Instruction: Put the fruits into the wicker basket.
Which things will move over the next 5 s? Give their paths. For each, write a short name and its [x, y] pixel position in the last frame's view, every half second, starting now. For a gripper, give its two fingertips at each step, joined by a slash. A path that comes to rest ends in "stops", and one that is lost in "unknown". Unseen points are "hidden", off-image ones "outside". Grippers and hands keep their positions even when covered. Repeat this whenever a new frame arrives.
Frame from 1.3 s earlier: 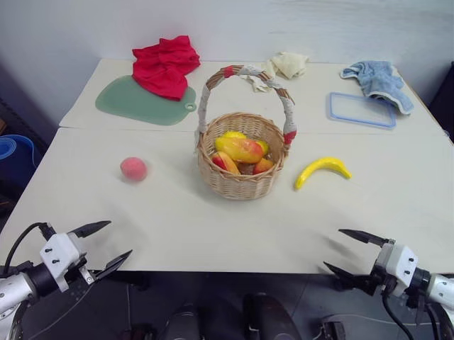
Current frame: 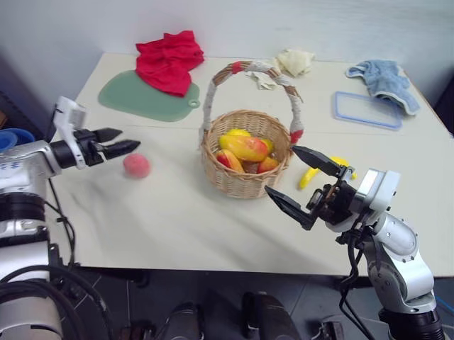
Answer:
pink peach: [137, 165] [127, 172] [153, 164] [227, 147] [254, 155] [250, 162] [248, 162] [243, 161] stops
yellow banana: [326, 168] [320, 165] [323, 166] [324, 167] [321, 166] [320, 165] [318, 164] [314, 162] [299, 165] [303, 180] [219, 136]
wicker basket: [249, 143] [241, 143] [245, 142] [246, 143] [243, 143] [240, 144] [239, 143] [234, 142] stops
left gripper: [123, 131]/[140, 142] [133, 156]/[146, 169] [162, 154]/[170, 174] [235, 134]/[245, 160] [239, 123]/[245, 159] [178, 150]/[182, 187] [166, 173]/[173, 205] [182, 173]/[191, 206] [186, 170]/[195, 204] [184, 169]/[194, 202] [160, 159]/[173, 188]
right gripper: [292, 147]/[265, 186] [292, 149]/[264, 186] [306, 152]/[276, 186] [324, 160]/[291, 190] [357, 183]/[321, 206] [402, 196]/[366, 215] [369, 164]/[348, 186] [332, 148]/[317, 168] [321, 160]/[310, 170] [326, 174]/[319, 181] [253, 147]/[241, 152]

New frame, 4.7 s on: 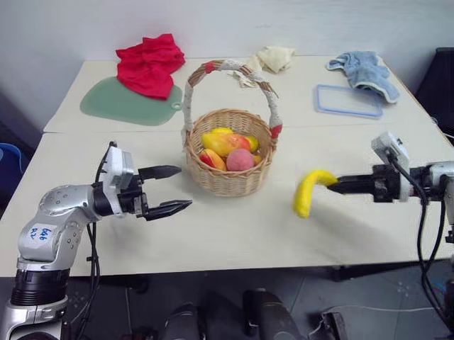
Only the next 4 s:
pink peach: [240, 161] [242, 161] [243, 162] [246, 166] [246, 168] [246, 170] [321, 156] hidden hidden
yellow banana: [312, 188] [226, 121] [239, 112] [239, 131] [239, 132] [238, 132] [333, 119] [394, 138] [390, 139]
wicker basket: [231, 142] [233, 141] [233, 141] [235, 142] [234, 142] [233, 143] [326, 120] [382, 140] [379, 141]
left gripper: [182, 169]/[192, 202] [158, 161]/[171, 190] [156, 164]/[171, 194] [162, 163]/[176, 194] [169, 162]/[182, 193] [177, 161]/[189, 192] [204, 164]/[211, 196] [223, 163]/[226, 197] [185, 180]/[192, 209]
right gripper: [333, 179]/[326, 187] [256, 139]/[247, 143] [262, 137]/[251, 144] [264, 148]/[247, 160] [264, 138]/[255, 148] [265, 128]/[263, 135] [365, 121]/[362, 127] [428, 141]/[419, 144] [450, 176]/[429, 188]

